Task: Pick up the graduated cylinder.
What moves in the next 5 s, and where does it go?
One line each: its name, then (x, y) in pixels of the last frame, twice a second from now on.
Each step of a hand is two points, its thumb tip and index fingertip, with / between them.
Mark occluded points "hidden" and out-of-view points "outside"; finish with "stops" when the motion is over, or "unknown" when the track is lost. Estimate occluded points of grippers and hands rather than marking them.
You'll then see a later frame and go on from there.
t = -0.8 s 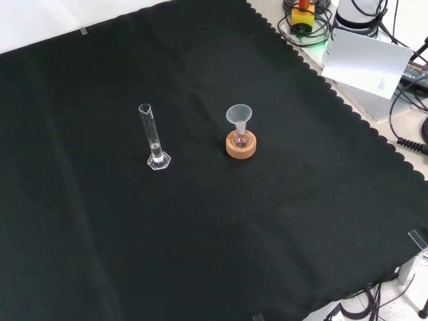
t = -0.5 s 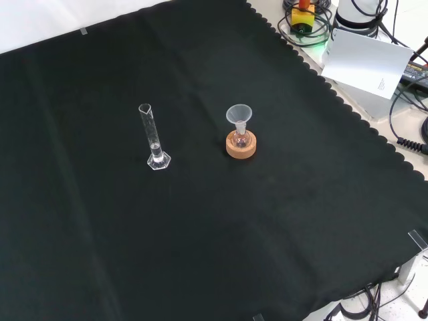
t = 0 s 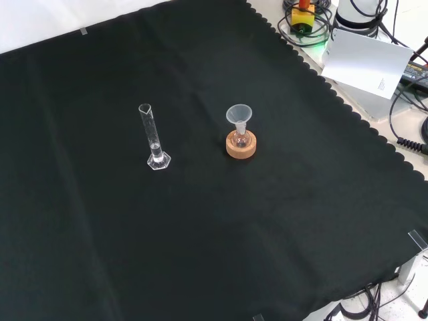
five-fingered robot hand: outside outside (191, 20)/(144, 5) (178, 41)/(130, 27) (172, 69)/(122, 58) (174, 93)/(125, 85) (177, 112)/(128, 108) (177, 118)/(128, 115) (178, 124)/(128, 123) (178, 129)/(131, 129) (176, 135)/(136, 134)

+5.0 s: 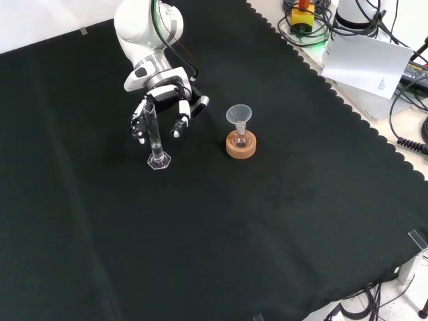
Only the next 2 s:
five-fingered robot hand: (176, 135)/(136, 134) (171, 136)/(132, 136) (164, 140)/(129, 140) (161, 140)/(130, 142) (159, 139)/(140, 141)

